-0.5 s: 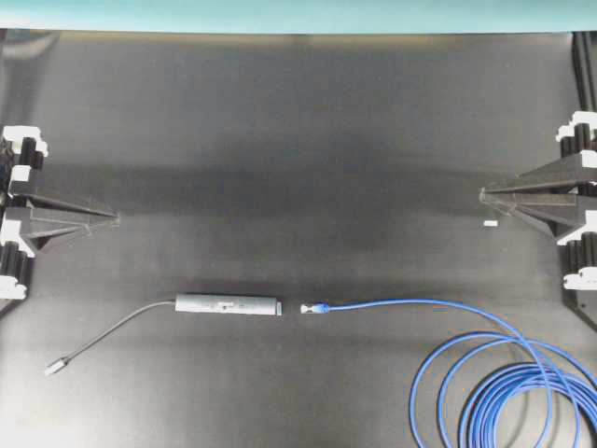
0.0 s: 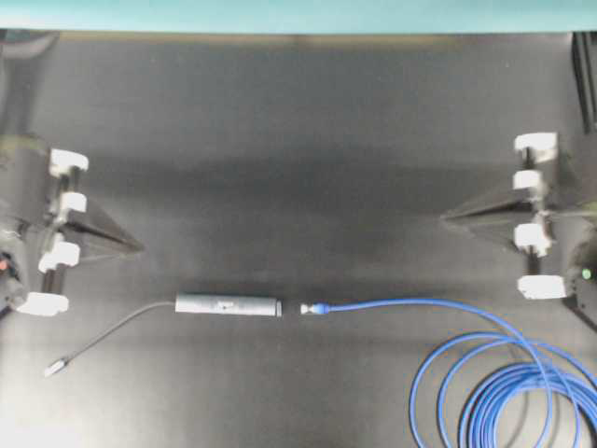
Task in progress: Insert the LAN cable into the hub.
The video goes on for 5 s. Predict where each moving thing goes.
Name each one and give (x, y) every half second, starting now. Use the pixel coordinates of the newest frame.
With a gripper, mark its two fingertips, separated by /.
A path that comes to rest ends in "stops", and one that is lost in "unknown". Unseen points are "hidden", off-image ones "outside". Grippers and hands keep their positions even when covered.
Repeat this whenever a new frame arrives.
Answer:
robot's left gripper: (157, 241)/(156, 248) (195, 265)/(194, 271) (214, 253)/(208, 306) (222, 268)/(215, 318) (231, 283)/(226, 329) (232, 295)/(229, 323) (244, 289)/(243, 311) (235, 282)/(234, 305) stops
robot's right gripper: (445, 221)/(445, 211) (399, 245)/(399, 236) (386, 248)/(386, 239) (384, 255)/(384, 246) (383, 256)/(383, 247) (383, 258)/(383, 250) (380, 262)/(380, 254) (351, 288)/(351, 248) (330, 331)/(327, 286) (324, 330)/(321, 286) (321, 312)/(320, 298)

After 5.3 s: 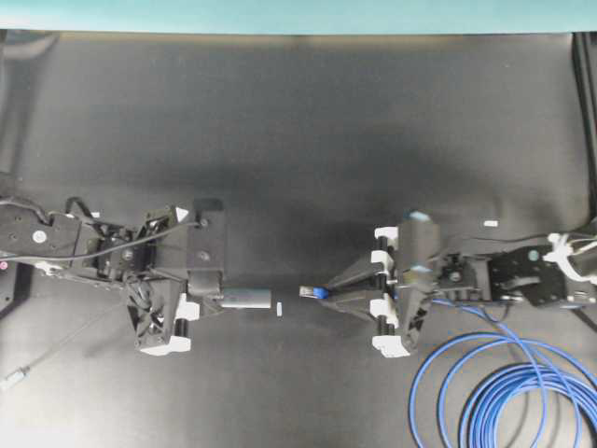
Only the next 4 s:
silver USB hub: (219, 298) (228, 295) (236, 293) (240, 295) (242, 297) (246, 299) (252, 300) (243, 303) (238, 303)
blue LAN cable plug: (313, 292) (307, 300) (301, 306) (302, 305) (302, 304) (298, 305) (308, 307) (300, 308) (295, 307)
robot's left gripper: (237, 283)/(236, 306) (250, 282)/(248, 305) (257, 280)/(254, 304) (261, 283)/(257, 307) (269, 286)/(266, 309) (281, 289)/(277, 313) (276, 290)/(272, 314) (267, 291)/(263, 314) (261, 292)/(259, 314)
robot's right gripper: (320, 303)/(320, 288) (315, 314)/(315, 299) (305, 314)/(305, 299) (304, 308)/(304, 293) (303, 308)/(303, 293) (297, 309)/(297, 294) (300, 308)/(300, 292) (347, 330)/(347, 275) (386, 323)/(385, 267)

